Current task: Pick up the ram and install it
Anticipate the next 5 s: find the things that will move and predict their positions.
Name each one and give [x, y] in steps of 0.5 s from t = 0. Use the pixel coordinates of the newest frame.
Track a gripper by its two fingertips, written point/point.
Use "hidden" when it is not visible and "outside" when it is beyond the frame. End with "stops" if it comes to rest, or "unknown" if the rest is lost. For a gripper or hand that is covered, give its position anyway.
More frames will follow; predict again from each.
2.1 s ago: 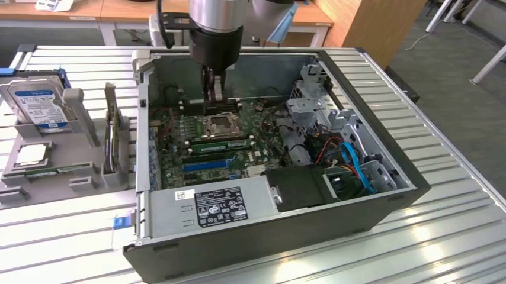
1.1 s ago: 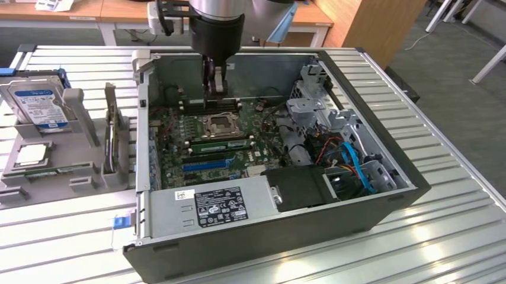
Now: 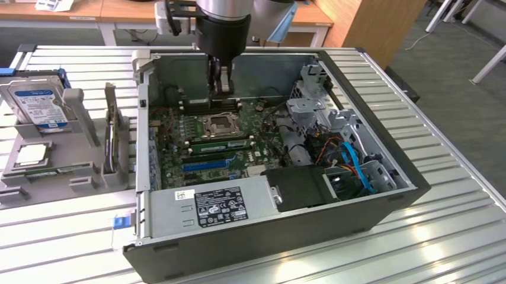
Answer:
black robot gripper: [218, 107]/[218, 106] [222, 108]/[222, 107] [225, 109]/[225, 108] [229, 110]/[229, 108] [231, 109]/[231, 108] [232, 109]/[232, 108] stops

